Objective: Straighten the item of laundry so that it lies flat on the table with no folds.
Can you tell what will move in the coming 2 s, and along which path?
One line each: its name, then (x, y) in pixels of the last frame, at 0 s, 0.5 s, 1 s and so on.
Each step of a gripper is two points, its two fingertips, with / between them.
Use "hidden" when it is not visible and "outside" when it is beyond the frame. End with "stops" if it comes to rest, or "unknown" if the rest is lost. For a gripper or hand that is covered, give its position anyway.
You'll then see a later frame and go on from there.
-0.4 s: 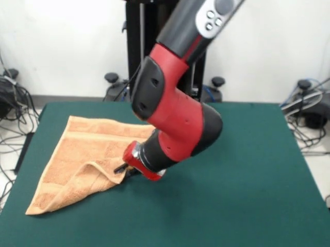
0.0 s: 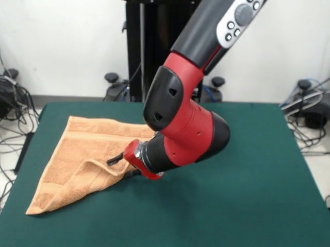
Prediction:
gripper: (122, 175)/(112, 168) (123, 176)/(112, 168) (123, 175)/(112, 167) (121, 167)/(109, 157) (120, 165)/(108, 154)

